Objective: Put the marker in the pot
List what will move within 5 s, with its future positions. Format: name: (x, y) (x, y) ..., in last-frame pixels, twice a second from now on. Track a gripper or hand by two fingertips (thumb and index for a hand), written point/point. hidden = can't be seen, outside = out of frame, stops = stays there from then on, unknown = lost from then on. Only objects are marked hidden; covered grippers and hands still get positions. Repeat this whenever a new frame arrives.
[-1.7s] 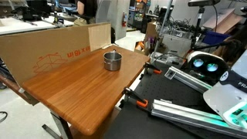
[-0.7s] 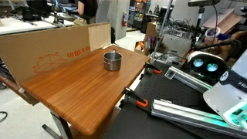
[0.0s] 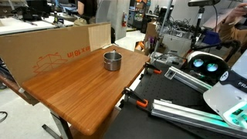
human hand holding controller: (237, 6)/(245, 5) (237, 1)/(243, 1) (231, 13)/(233, 14) (225, 27)/(223, 28) (218, 40)/(213, 42) outside outside outside outside outside outside
gripper: outside outside outside (152, 4)/outside (137, 16)/(122, 13) (125, 31)/(110, 28) (120, 41)/(107, 39) (118, 48)/(105, 46) (118, 53)/(106, 52) (115, 53)/(109, 53) (114, 53)/(111, 53)

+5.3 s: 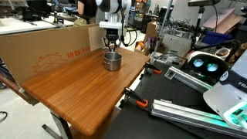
white marker with black cap: (112, 52) (109, 43) (109, 39) (112, 41) (115, 46) (116, 53) (116, 54) (115, 56) stops
human hand holding controller: (225, 56)/(220, 57) (233, 45)/(228, 48) (242, 39)/(238, 38) (245, 37)/(241, 37) outside outside outside outside outside outside outside
gripper: (114, 52)/(111, 52) (110, 42)/(106, 41) (110, 37)/(107, 36) (109, 33)/(106, 31) (116, 42)/(113, 41) (116, 49)/(112, 48) (121, 51)/(112, 51) (123, 50)/(110, 49) (118, 42)/(104, 39) (116, 36)/(102, 31) (116, 36)/(102, 31)

